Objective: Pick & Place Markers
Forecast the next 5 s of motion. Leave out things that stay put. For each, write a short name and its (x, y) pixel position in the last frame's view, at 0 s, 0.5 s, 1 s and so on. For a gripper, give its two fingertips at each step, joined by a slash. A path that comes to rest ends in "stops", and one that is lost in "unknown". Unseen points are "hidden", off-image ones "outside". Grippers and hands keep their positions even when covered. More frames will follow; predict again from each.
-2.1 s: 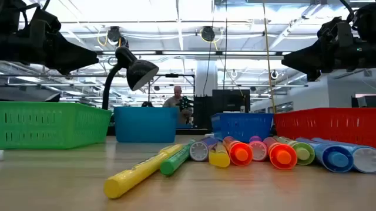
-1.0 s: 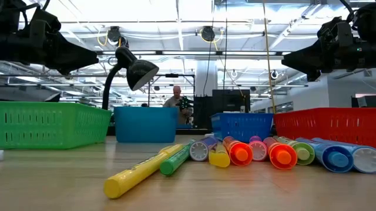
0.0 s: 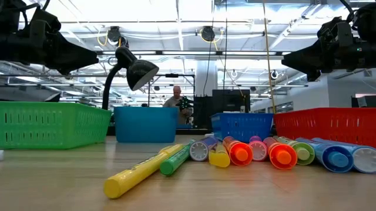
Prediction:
robot's right gripper: (286, 66)/(284, 70) (286, 66)/(284, 70) (286, 66)/(284, 70) (286, 66)/(284, 70) (286, 66)/(284, 70) (286, 66)/(284, 69) (285, 62)/(284, 67) (272, 73)/(276, 78) (262, 123)/(266, 121) (255, 126)/(259, 124) (260, 133)/(265, 132)

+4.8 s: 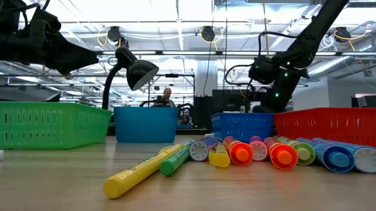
white marker with black cap: hidden hidden hidden hidden hidden (284, 100) (311, 102) (314, 107) (314, 107) (314, 106) hidden
robot's right gripper: (260, 131)/(264, 129) (266, 139)/(269, 137) (277, 145)/(278, 145) (267, 131)/(268, 130) (270, 102)/(270, 102) (287, 93)/(287, 93) (310, 98)/(310, 99) (312, 102)/(311, 102) (312, 102)/(311, 102) (311, 101)/(310, 102) (306, 97)/(305, 99)

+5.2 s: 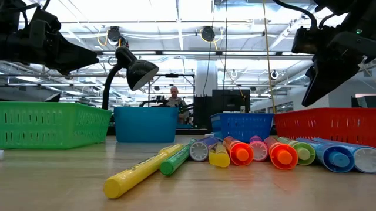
white marker with black cap: hidden hidden hidden hidden hidden hidden hidden hidden hidden (270, 88) (290, 86)
white marker with green cap: hidden hidden hidden hidden hidden hidden hidden hidden hidden (270, 88) (290, 86)
robot's right gripper: (305, 96)/(303, 97) (265, 62)/(264, 64) (250, 45)/(254, 45) (239, 70)/(243, 70) (243, 117)/(246, 116) (249, 132)/(251, 131) (252, 134)/(253, 134) (254, 135)/(254, 135) (251, 110)/(251, 110) (265, 87)/(265, 87) (298, 82)/(298, 82)

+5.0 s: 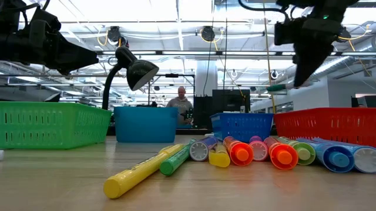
white marker with black cap: (290, 86) (309, 93) hidden hidden hidden hidden hidden hidden hidden hidden hidden
white marker with green cap: (290, 86) (309, 93) hidden hidden hidden hidden hidden hidden hidden hidden hidden
robot's left gripper: (99, 60)/(97, 55) (99, 60)/(97, 55) (99, 60)/(97, 55) (99, 60)/(97, 55) (99, 60)/(97, 55) (99, 60)/(97, 55) (99, 60)/(97, 55) (99, 60)/(97, 55) (99, 48)/(97, 41) stops
robot's right gripper: (298, 82)/(298, 82) (323, 95)/(323, 95) (323, 108)/(323, 109) (323, 110)/(323, 110) (321, 108)/(321, 109) (317, 106)/(317, 108) (313, 101)/(311, 103) (283, 43)/(277, 48) (256, 33)/(253, 37) (243, 58)/(245, 60) (218, 88)/(219, 88)

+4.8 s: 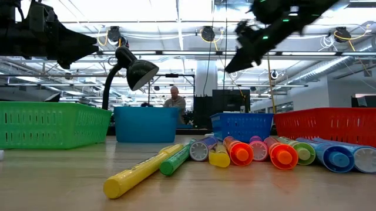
robot's right gripper: (226, 70)/(228, 71) (207, 107)/(207, 106) (203, 121)/(203, 121) (203, 121)/(203, 121) (208, 127)/(208, 127) (203, 128)/(203, 128) (202, 125)/(202, 125) (196, 121)/(196, 121) (201, 130)/(201, 130) (215, 133)/(215, 133) (226, 129)/(226, 129)

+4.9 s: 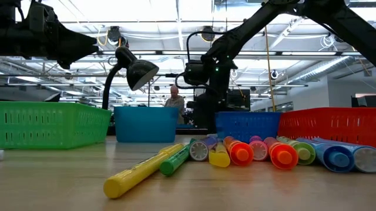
robot's right gripper: (225, 131)/(225, 131) (211, 115)/(211, 115) (205, 124)/(205, 124) (214, 131)/(214, 131) (222, 131)/(222, 131) (238, 128)/(238, 128) (232, 121)/(232, 121) (210, 75)/(210, 75) (209, 83)/(208, 77) (209, 114)/(208, 111) (217, 128)/(216, 126)

